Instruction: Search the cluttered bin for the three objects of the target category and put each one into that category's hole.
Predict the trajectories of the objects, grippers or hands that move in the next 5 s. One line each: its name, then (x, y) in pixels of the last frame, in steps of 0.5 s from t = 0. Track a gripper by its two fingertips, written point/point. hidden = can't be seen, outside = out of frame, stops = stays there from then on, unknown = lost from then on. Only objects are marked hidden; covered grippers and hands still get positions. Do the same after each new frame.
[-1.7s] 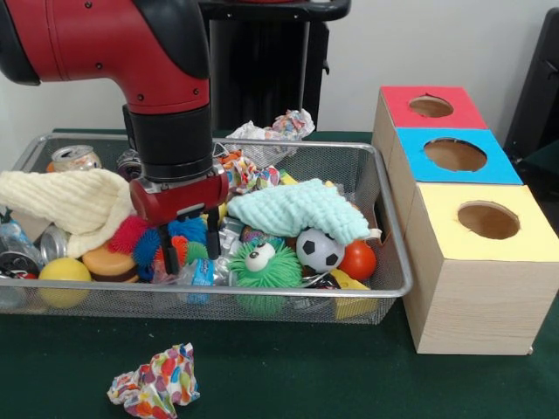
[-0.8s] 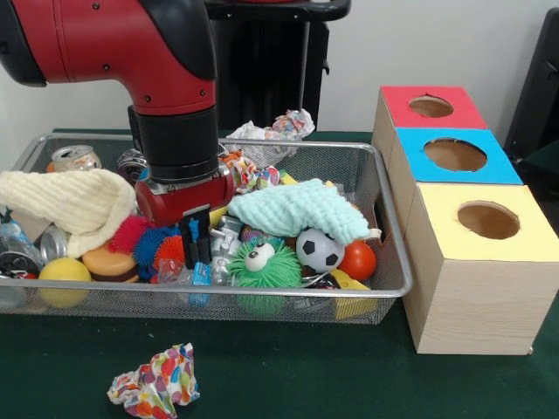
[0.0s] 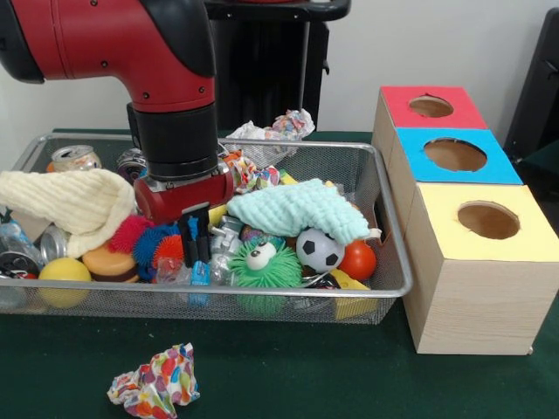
clear plastic bottle with blue label: (191, 281) (185, 266) (190, 271) stops
multicolored spiky caterpillar toy: (156, 246) (153, 260) (151, 286) (150, 292) stops
gripper: (199, 268)/(199, 268) (187, 250)/(187, 250) (172, 232)/(172, 232) (173, 228)/(173, 228) (186, 228)/(182, 229) (202, 224)/(166, 234) (203, 225)/(168, 235) (205, 234)/(170, 245) (208, 238)/(175, 249) (210, 239)/(177, 250) (215, 239)/(182, 251)

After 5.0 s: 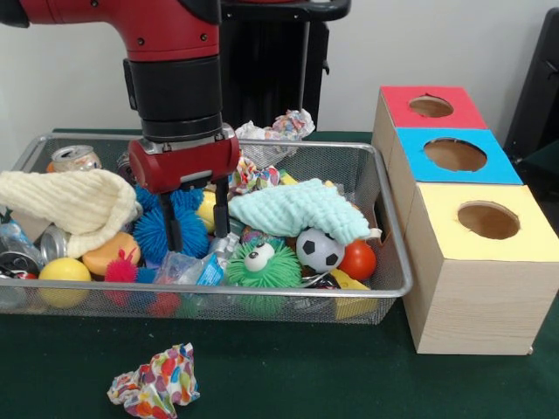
gripper: (215, 239)/(182, 251) (216, 239)/(182, 250) (215, 241)/(182, 252) (218, 249)/(188, 261) (220, 254)/(191, 266) (219, 255)/(190, 267) (219, 258)/(190, 271) (221, 268)/(193, 281) (216, 273)/(187, 286) stops

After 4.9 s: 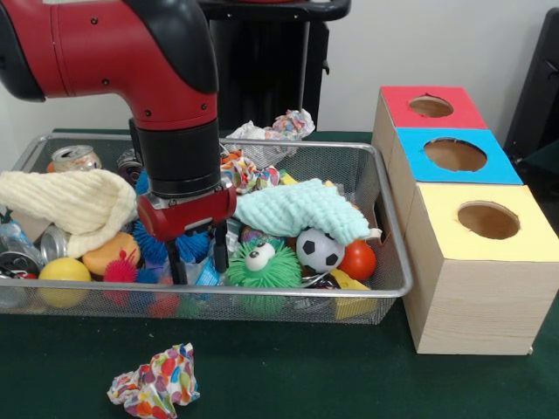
clear plastic bottle with blue label: (195, 278) (195, 280) (197, 281) (196, 280) (196, 280) (194, 279) (186, 272) (169, 271) (164, 261) stops
gripper: (216, 275)/(187, 288) (217, 278)/(188, 291) (218, 280)/(189, 293) (211, 286)/(197, 293) (200, 296)/(200, 296) (199, 296)/(199, 296) (193, 282)/(193, 282) (180, 270)/(180, 270) (170, 262)/(170, 262) (163, 250)/(163, 250) (158, 236)/(158, 236)

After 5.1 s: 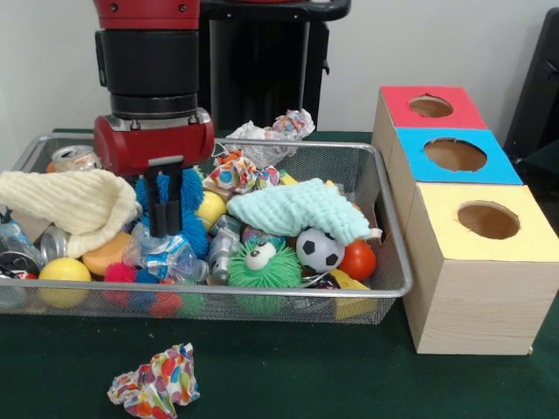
gripper: (159, 235)/(159, 235) (183, 245)/(183, 245) (194, 250)/(194, 250) (210, 245)/(176, 256) (207, 244)/(173, 255) (201, 239)/(166, 250) (202, 232)/(170, 245) (206, 232)/(178, 247) (190, 233)/(161, 248) (164, 232)/(135, 247) (170, 234)/(142, 249)

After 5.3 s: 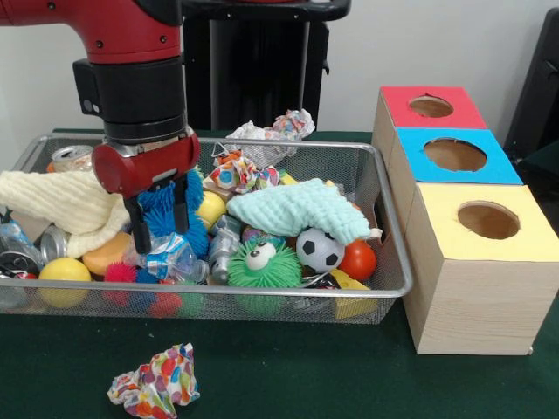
gripper: (178, 237)/(151, 252) (180, 242)/(155, 257) (195, 246)/(172, 262) (199, 244)/(177, 259) (191, 239)/(170, 254) (193, 239)/(172, 254) (196, 244)/(176, 259) (203, 247)/(183, 263) (202, 250)/(182, 266) (204, 251)/(183, 267) (194, 251)/(173, 266)

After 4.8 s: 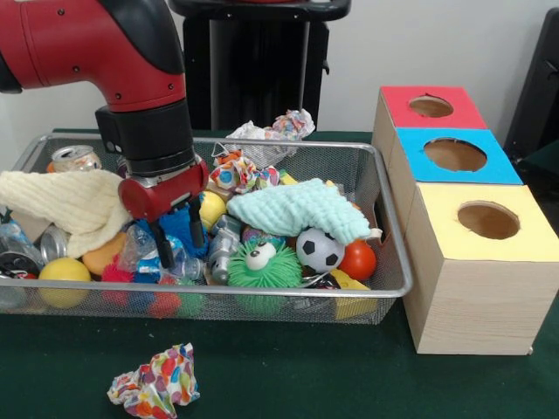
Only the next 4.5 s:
clear plastic bottle with blue label: (157, 257) (155, 257) (161, 254) (161, 254) (158, 254) (149, 255) (139, 250) (145, 246) (155, 243) (164, 233)
gripper: (197, 251)/(176, 266) (195, 251)/(174, 266) (188, 257)/(184, 260) (189, 257)/(184, 260) (187, 256)/(183, 259) (175, 253)/(174, 254) (165, 246)/(165, 246) (169, 241)/(169, 241) (182, 237)/(182, 237) (190, 227)/(190, 227)

